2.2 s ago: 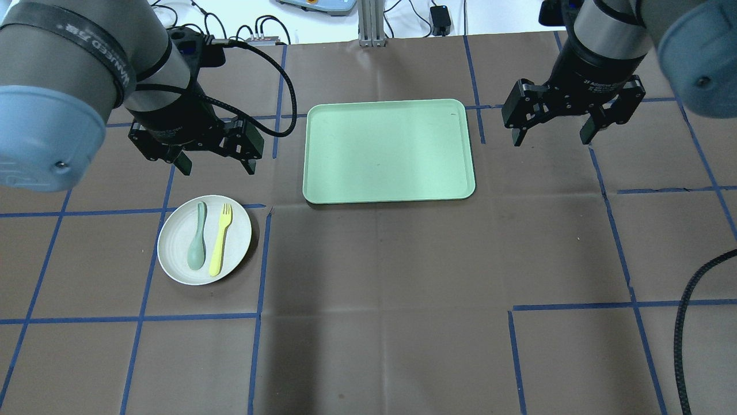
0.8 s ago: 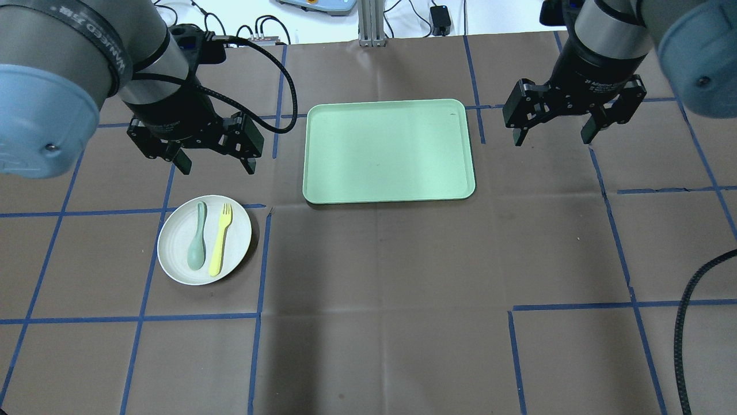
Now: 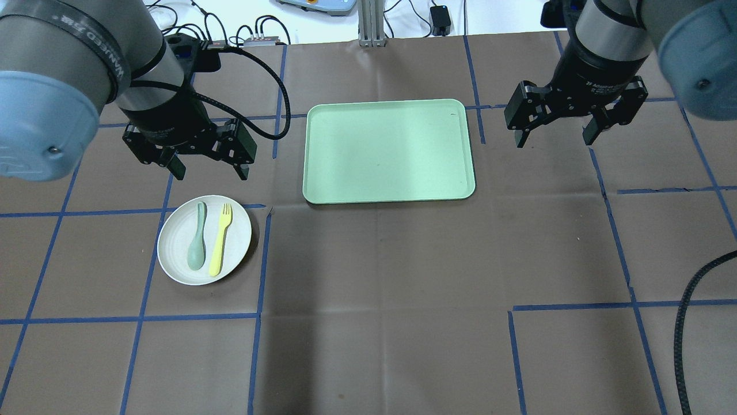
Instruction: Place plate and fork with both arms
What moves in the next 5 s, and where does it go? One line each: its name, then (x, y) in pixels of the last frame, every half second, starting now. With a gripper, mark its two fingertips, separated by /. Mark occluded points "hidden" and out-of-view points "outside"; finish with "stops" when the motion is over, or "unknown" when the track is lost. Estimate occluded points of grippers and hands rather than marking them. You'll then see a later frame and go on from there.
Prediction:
robot's left gripper: (186, 174)/(244, 174) (156, 195)/(206, 194) (137, 227)/(180, 223) (128, 243)/(167, 239) (128, 243)/(163, 239) (138, 237)/(168, 233) (151, 239)/(172, 235) (159, 242)/(170, 240) (163, 244)/(170, 242) (166, 243)/(167, 243) (164, 235)/(165, 235)

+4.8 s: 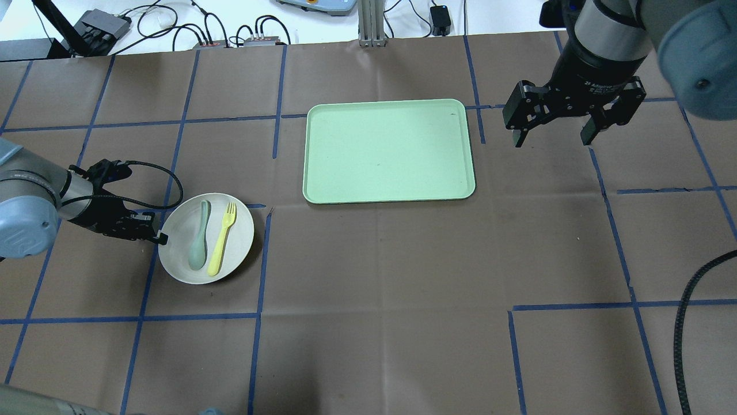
white round plate: (206, 237) (220, 211) (272, 172) (330, 144) (361, 136) (371, 136) (374, 135) stops
yellow fork: (222, 239) (237, 211) (288, 174) (345, 145) (376, 137) (385, 138) (388, 138) stops
pale green spoon: (199, 236) (214, 209) (264, 172) (321, 144) (352, 136) (362, 136) (365, 135) stops
robot's left gripper: (165, 241)/(166, 241) (173, 214)/(174, 214) (228, 174)/(229, 174) (291, 142)/(293, 141) (321, 135)/(323, 135) (334, 134)/(336, 133) (336, 135)/(338, 135) (328, 135)/(342, 132) (281, 127)/(322, 123) (217, 131)/(272, 129) (184, 137)/(244, 137)
robot's right gripper: (519, 141)/(581, 140) (519, 141)/(581, 140) (519, 141)/(581, 140) (519, 141)/(581, 139) (519, 141)/(581, 140) (519, 141)/(581, 139) (519, 141)/(581, 139) (519, 141)/(581, 139) (516, 127)/(578, 125) (503, 95)/(563, 92) (449, 96)/(502, 96)

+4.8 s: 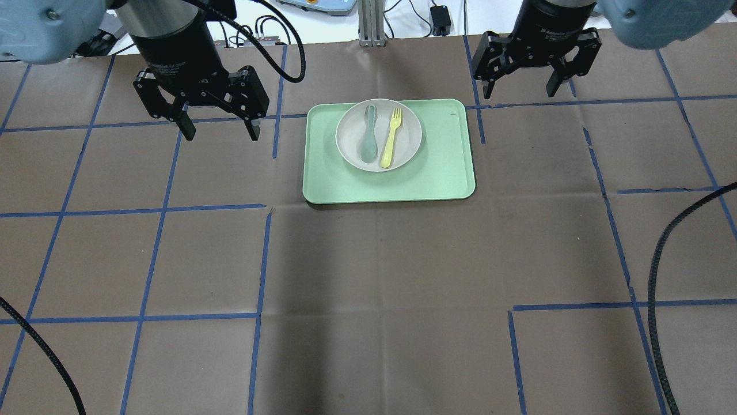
robot's right gripper: (475, 94)/(531, 93) (403, 102)/(452, 103) (377, 114)/(420, 115) (379, 124)/(411, 125) (388, 132)/(403, 133) (387, 135)/(402, 136) (386, 137)/(401, 137) (387, 138)/(401, 139) (391, 138)/(397, 139) (389, 130)/(395, 131) (390, 125)/(397, 125)

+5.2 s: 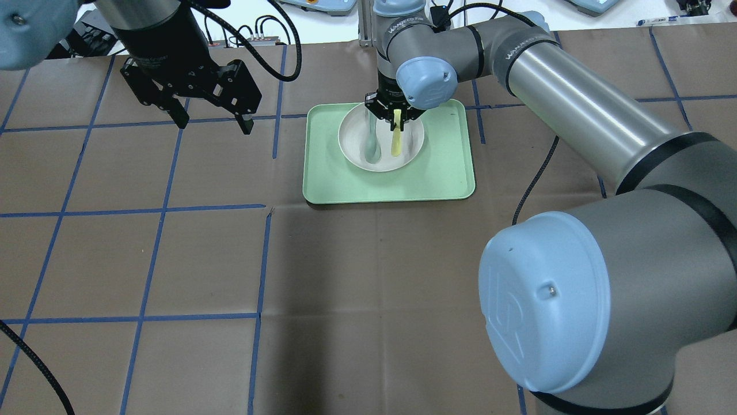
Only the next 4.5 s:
yellow fork: (397, 124) (427, 137) (455, 149) stops
robot's left gripper: (188, 124)/(247, 129) (190, 125)/(248, 130) (191, 126)/(249, 131) (191, 126)/(249, 131) (191, 126)/(249, 131) (191, 126)/(249, 131) (191, 126)/(249, 131) (189, 120)/(247, 124) (183, 119)/(242, 122) (183, 143)/(243, 144)
robot's right gripper: (398, 126)/(405, 127) (442, 137)/(449, 137) (453, 149)/(460, 149) (452, 147)/(458, 146) (449, 144)/(460, 144) (441, 132)/(479, 131) (461, 121)/(505, 119) (504, 120)/(558, 117) (519, 141)/(579, 138) (519, 153)/(580, 151)

